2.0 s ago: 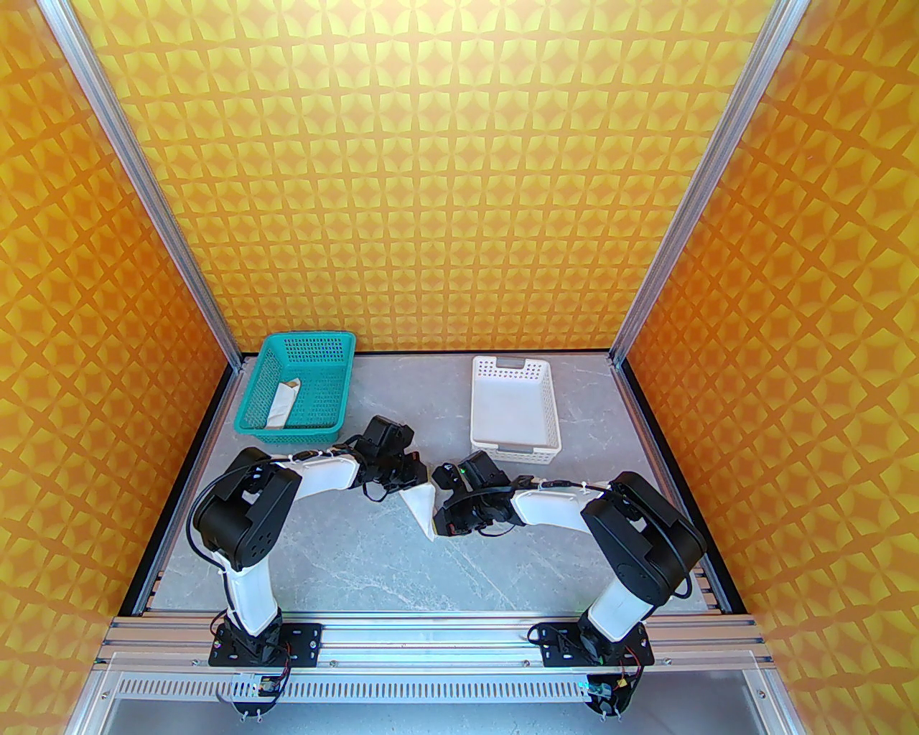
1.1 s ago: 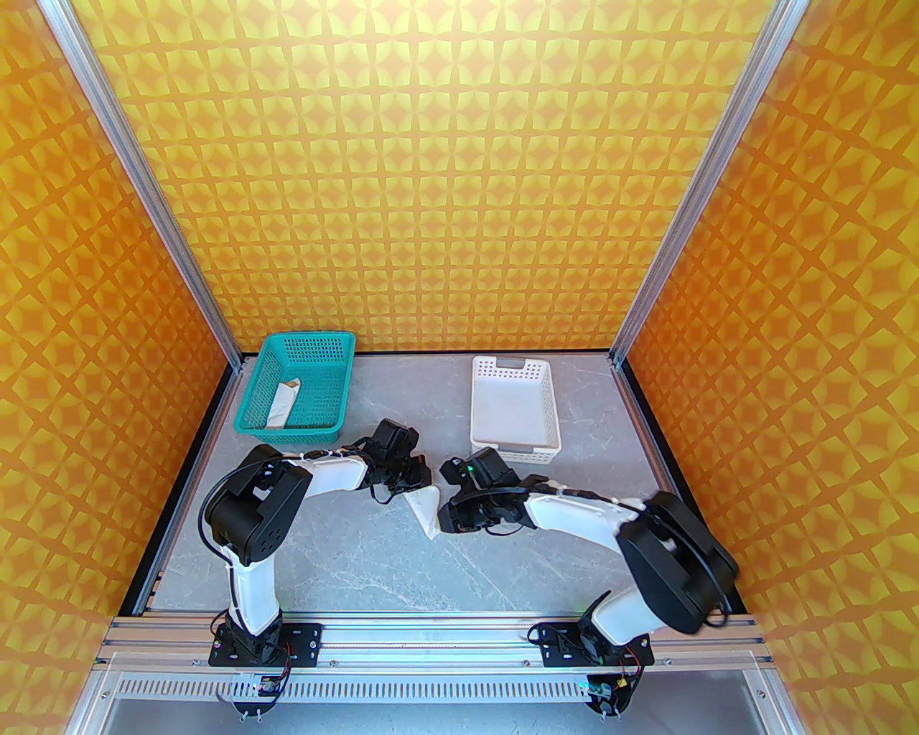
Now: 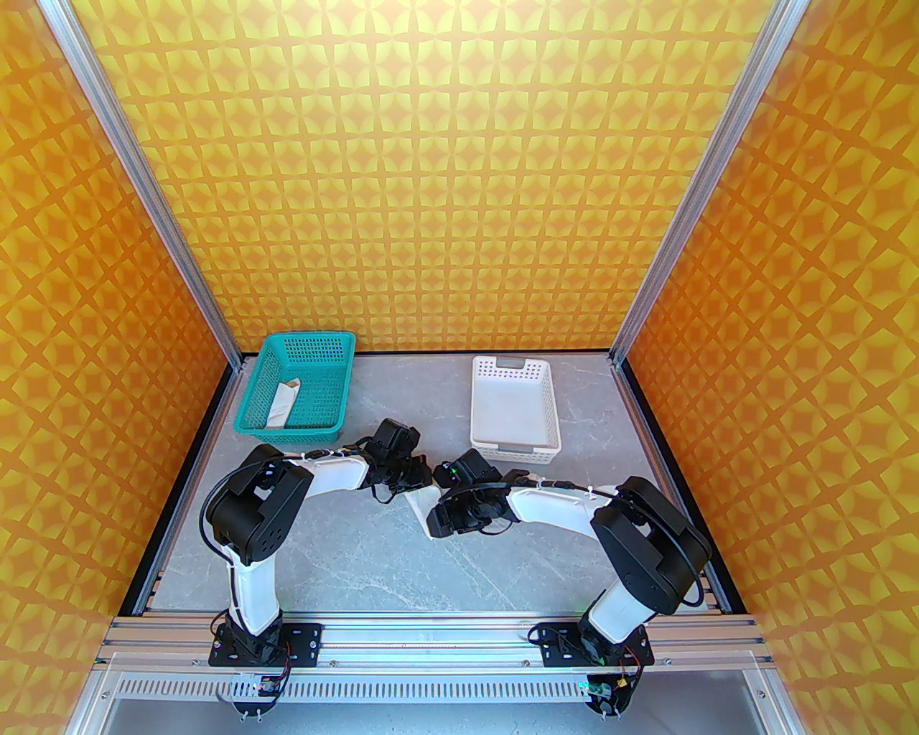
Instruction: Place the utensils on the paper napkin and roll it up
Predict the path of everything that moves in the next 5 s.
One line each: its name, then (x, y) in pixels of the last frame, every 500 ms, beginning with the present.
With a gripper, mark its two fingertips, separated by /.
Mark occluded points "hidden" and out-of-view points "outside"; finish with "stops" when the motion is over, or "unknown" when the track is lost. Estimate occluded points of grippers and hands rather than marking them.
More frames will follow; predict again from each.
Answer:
left gripper: (431, 484)/(432, 475) (431, 484)/(432, 475) (431, 484)/(432, 475) (432, 481)/(434, 472) (432, 473)/(434, 464) (409, 465)/(410, 456) (390, 478)/(397, 462) (385, 504)/(403, 477) (383, 526)/(410, 490) (393, 528)/(422, 495) (403, 524)/(430, 494)

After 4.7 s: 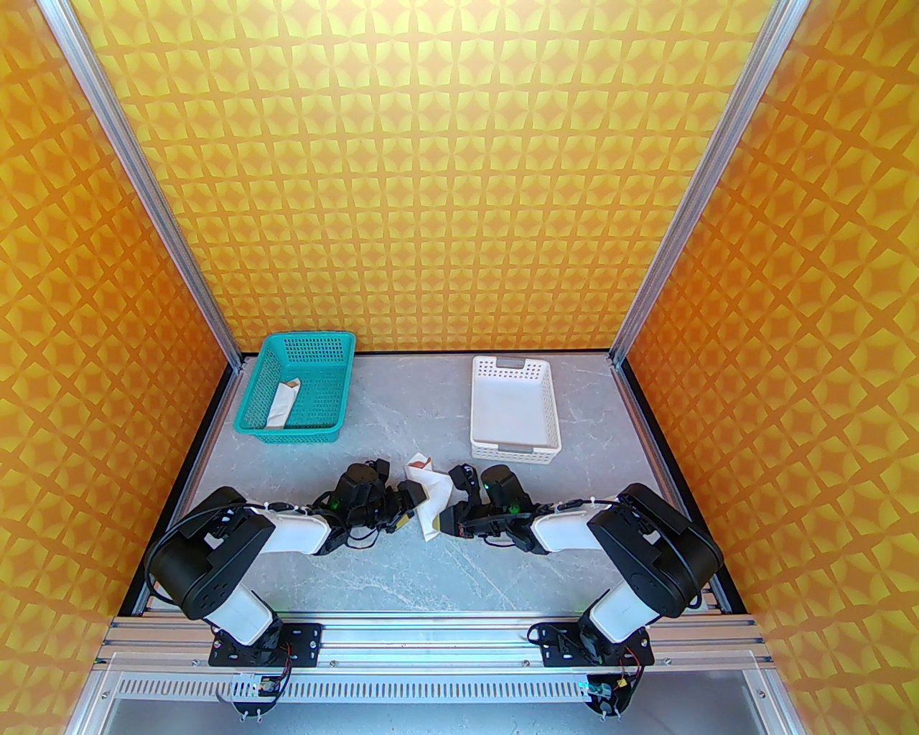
white napkin roll with utensils: (428, 494) (429, 494) (430, 494) (431, 494) (430, 492) (420, 474) (410, 435) (406, 416) stops
left gripper: (398, 528)/(427, 497) (406, 521)/(432, 492) (415, 514)/(432, 492) (423, 506)/(431, 494) (428, 499)/(427, 493) (420, 483)/(419, 479) (410, 453)/(407, 449) (407, 435)/(405, 432) (409, 427)/(406, 424) (411, 428)/(406, 421) (404, 435)/(397, 415)
right gripper: (434, 525)/(434, 520) (434, 525)/(434, 520) (434, 525)/(434, 520) (435, 525)/(435, 520) (436, 521)/(436, 515) (444, 501)/(445, 495) (456, 471)/(458, 464) (429, 458)/(435, 439) (413, 447)/(420, 431) stops

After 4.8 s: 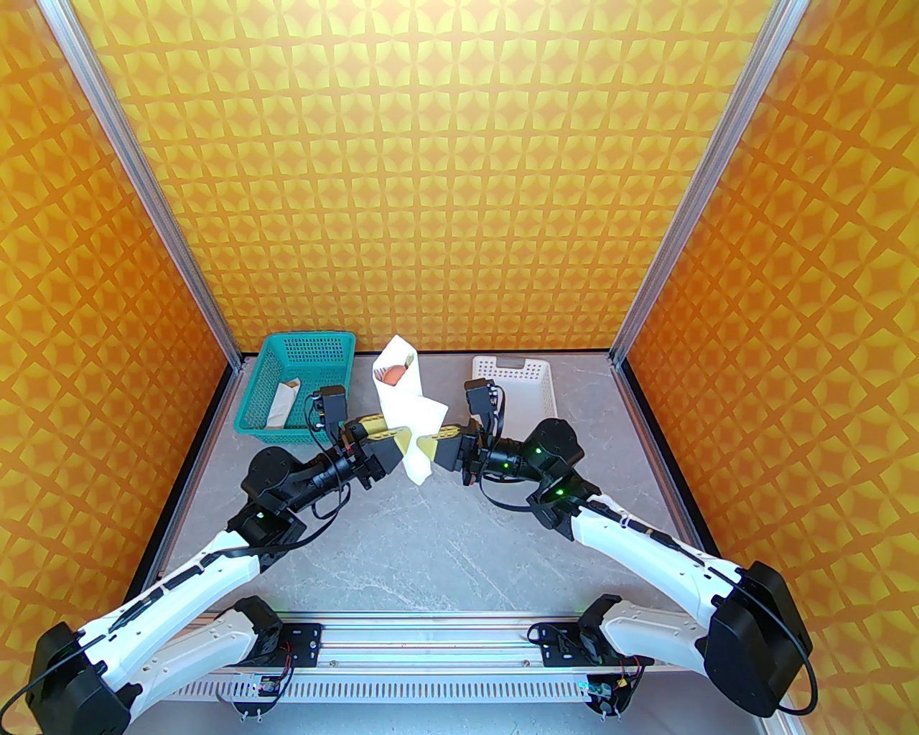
right gripper: (416, 441)/(419, 436) (419, 442)/(422, 437) (423, 445)/(426, 437) (428, 454)/(434, 437) (433, 462)/(441, 438) (437, 454)/(444, 431) (440, 437)/(445, 420) (443, 419)/(446, 409) (443, 403)/(446, 398) (435, 396)/(438, 392) (449, 398)/(458, 381)

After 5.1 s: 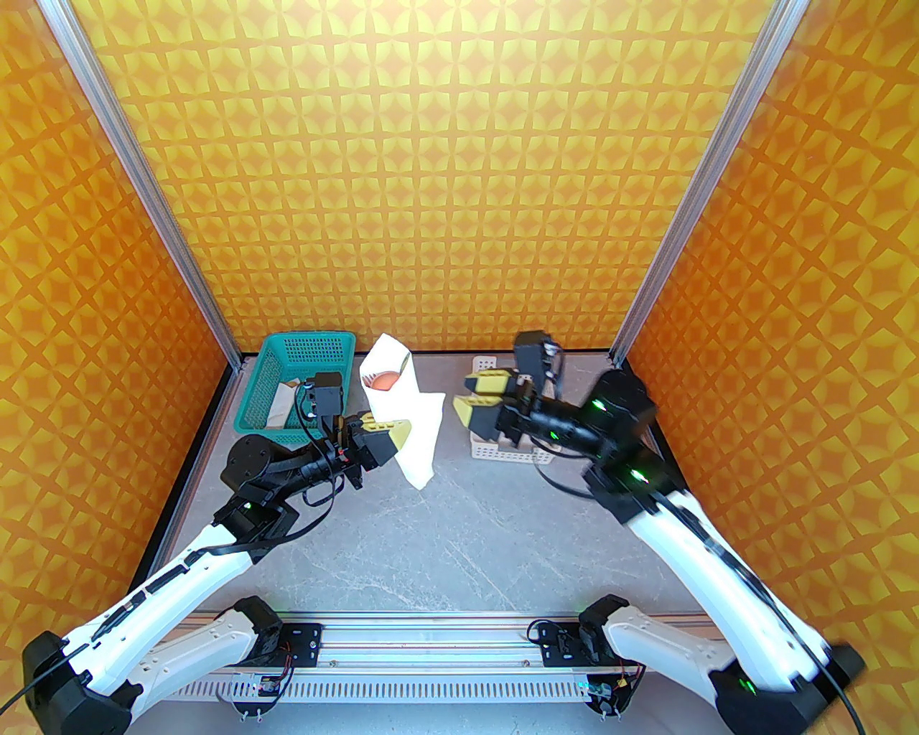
right gripper: (452, 399)/(464, 379) (456, 490)/(471, 429) (422, 497)/(443, 427) (411, 489)/(433, 419) (408, 483)/(430, 414) (404, 478)/(427, 409) (405, 466)/(429, 401) (404, 469)/(430, 403) (404, 476)/(430, 409) (401, 478)/(427, 414) (398, 480)/(424, 419)

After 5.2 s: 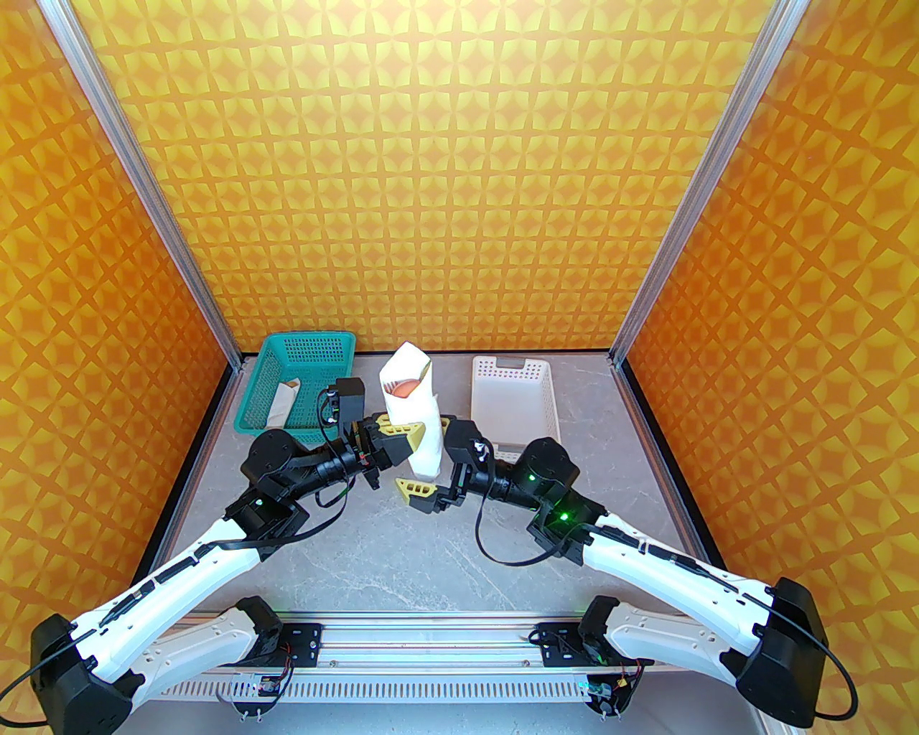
right gripper: (396, 481)/(422, 421) (402, 477)/(428, 416) (407, 474)/(435, 411) (443, 472)/(464, 428) (429, 472)/(447, 432) (421, 469)/(439, 428) (418, 465)/(437, 423) (412, 463)/(431, 421) (411, 461)/(432, 420) (409, 461)/(428, 425) (409, 458)/(426, 428)

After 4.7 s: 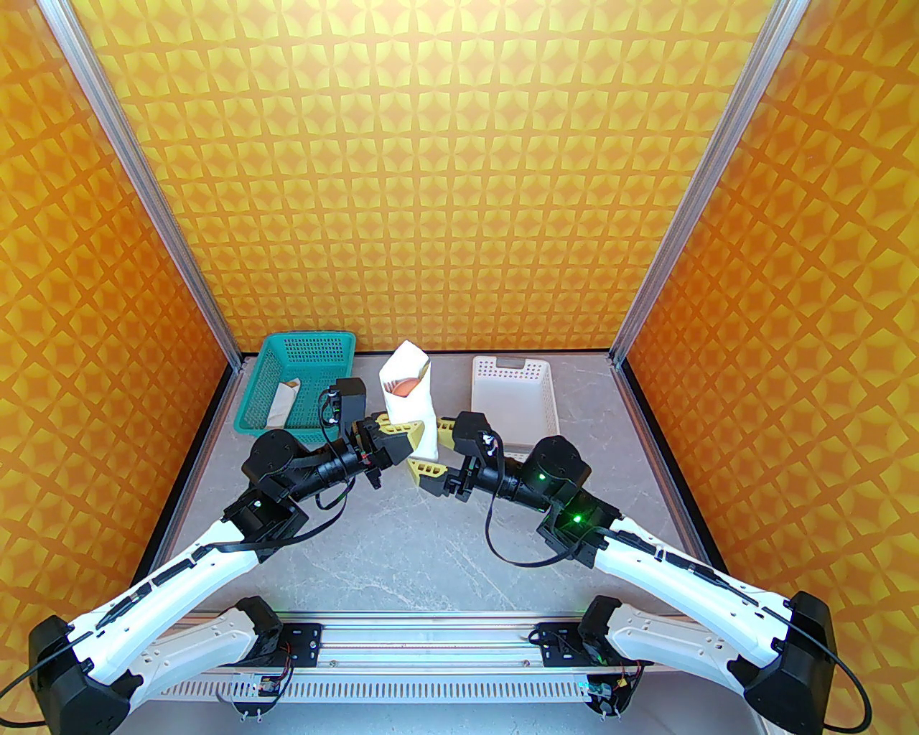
white napkin roll with utensils: (411, 406) (411, 407) (412, 410) (416, 414) (423, 413) (441, 401) (426, 413) (404, 417) (403, 415) (409, 416) (412, 418)
left gripper: (424, 424)/(416, 416) (425, 424)/(417, 417) (427, 425)/(419, 419) (428, 429)/(421, 420) (426, 435)/(417, 414) (405, 444)/(395, 405) (405, 459)/(398, 407) (423, 456)/(415, 405) (431, 451)/(430, 412) (428, 443)/(425, 417) (427, 438)/(424, 421)
right gripper: (408, 461)/(427, 428) (410, 457)/(425, 429) (412, 454)/(424, 431) (415, 452)/(424, 435) (422, 446)/(431, 433) (432, 433)/(441, 424) (418, 450)/(428, 436) (402, 453)/(412, 439) (402, 451)/(410, 437) (407, 453)/(417, 437) (410, 455)/(420, 440)

